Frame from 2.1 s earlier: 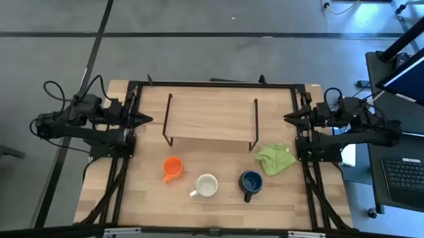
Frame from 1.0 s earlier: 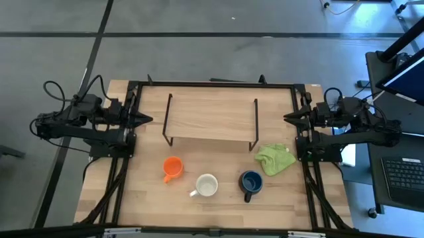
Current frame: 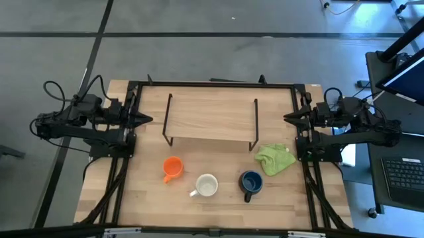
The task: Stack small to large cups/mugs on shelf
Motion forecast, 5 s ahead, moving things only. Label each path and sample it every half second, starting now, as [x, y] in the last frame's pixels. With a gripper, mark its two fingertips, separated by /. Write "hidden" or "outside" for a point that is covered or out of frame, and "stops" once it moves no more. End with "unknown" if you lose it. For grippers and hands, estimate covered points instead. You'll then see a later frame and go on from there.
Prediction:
robot's left gripper: [153, 119]/[153, 119] [153, 119]/[153, 119] [153, 119]/[153, 119] [152, 117]/[152, 117] [145, 107]/[145, 107] [153, 110]/[153, 110] [153, 110]/[153, 110] [153, 109]/[153, 109] [156, 123]/[156, 123] [154, 132]/[154, 132] [153, 136]/[153, 136]
robot's right gripper: [283, 120]/[283, 117] [267, 120]/[266, 118] [231, 107]/[231, 104] [224, 122]/[223, 120] [220, 137]/[219, 135] [212, 143]/[212, 141] [210, 140]/[210, 137] [216, 143]/[216, 140] [225, 162]/[226, 160] [218, 169]/[219, 167] [215, 181]/[220, 176]

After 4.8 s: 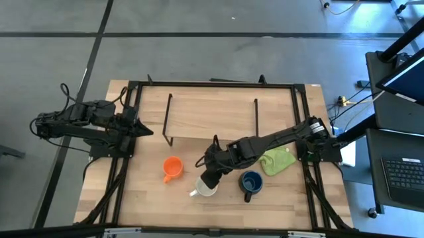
white mug: [206, 185] [206, 185] [206, 185] [206, 185] [207, 186] [211, 180] [215, 161] [216, 134] [217, 117] stops
robot's right gripper: [209, 176]/[214, 171] [216, 184]/[221, 180] [214, 181]/[219, 176] [213, 180]/[218, 175] [215, 179]/[216, 178] [214, 174]/[214, 174] [222, 151]/[223, 150] [224, 123]/[225, 122] [227, 109]/[229, 108] stops

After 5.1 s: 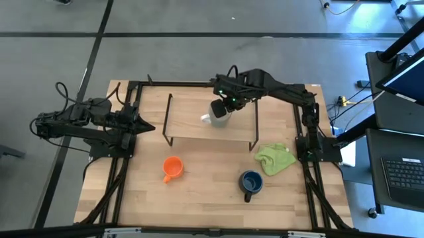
robot's left gripper: [156, 129]/[156, 129] [156, 129]/[156, 129] [156, 129]/[156, 129] [156, 129]/[156, 129] [156, 129]/[156, 129] [156, 129]/[156, 129] [158, 129]/[158, 129] [183, 125]/[183, 125] [202, 123]/[202, 123] [212, 126]/[212, 126] [221, 127]/[221, 127]
robot's right gripper: [228, 108]/[229, 107] [227, 109]/[229, 108] [227, 108]/[230, 107] [228, 112]/[230, 111] [227, 108]/[229, 107] [227, 107]/[230, 106] [235, 100]/[240, 98] [239, 105]/[239, 105] [241, 115]/[241, 115] [241, 123]/[241, 122] [241, 128]/[242, 128]

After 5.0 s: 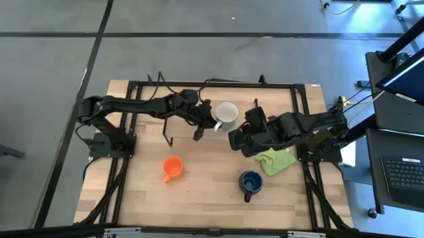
white mug: [226, 117] [227, 118] [227, 118] [228, 118] [230, 118] [233, 118] stops
robot's left gripper: [221, 127]/[221, 127] [221, 131]/[221, 131] [213, 125]/[213, 125] [216, 120]/[216, 120] [219, 119]/[219, 119] [224, 121]/[224, 121] [224, 124]/[224, 124] [225, 136]/[225, 136] [229, 136]/[229, 136] [230, 137]/[230, 137] [229, 131]/[229, 131]

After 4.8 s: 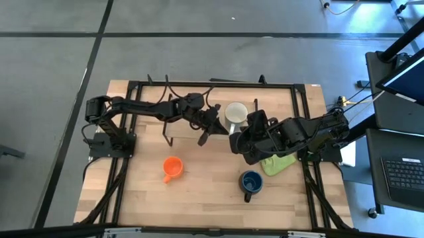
dark blue mug: [250, 184] [250, 184] [250, 184] [250, 184] [250, 184] [250, 184] [250, 184] [248, 184] [246, 183] [242, 184] [231, 174]
robot's left gripper: [228, 134]/[228, 134] [230, 133]/[230, 133] [230, 136]/[230, 136] [231, 132]/[231, 132] [228, 136]/[228, 136] [203, 143]/[203, 143] [190, 147]/[190, 147] [189, 148]/[189, 148] [191, 144]/[191, 144] stops
robot's right gripper: [241, 129]/[241, 129] [242, 128]/[242, 128] [242, 128]/[242, 128] [242, 129]/[242, 128] [242, 129]/[242, 129] [244, 154]/[249, 150] [259, 186]/[268, 182] [256, 184]/[265, 183] [256, 178]/[260, 178] [255, 179]/[257, 179] [242, 174]/[243, 174]

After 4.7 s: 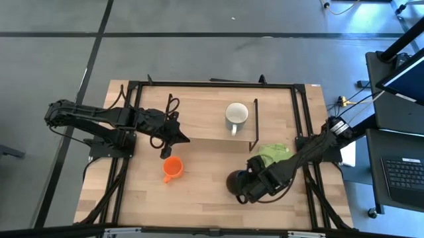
dark blue mug: [240, 185] [225, 167] [211, 149] [203, 138] [198, 128] [198, 120] [197, 118] [197, 114] [197, 110] [199, 108] [201, 108]
robot's left gripper: [190, 141]/[190, 141] [187, 147]/[187, 147] [188, 146]/[188, 146] [182, 111]/[182, 111] [189, 86]/[189, 86] [193, 91]/[193, 91] [194, 88]/[194, 88] stops
robot's right gripper: [250, 178]/[251, 178] [235, 167]/[236, 166] [220, 141]/[221, 140] [211, 127]/[212, 126] [204, 118]/[205, 117] [206, 110]/[207, 109] [204, 109]/[205, 109] [205, 107]/[206, 106] [208, 97]/[209, 96] [207, 94]/[208, 93] [206, 99]/[207, 98]

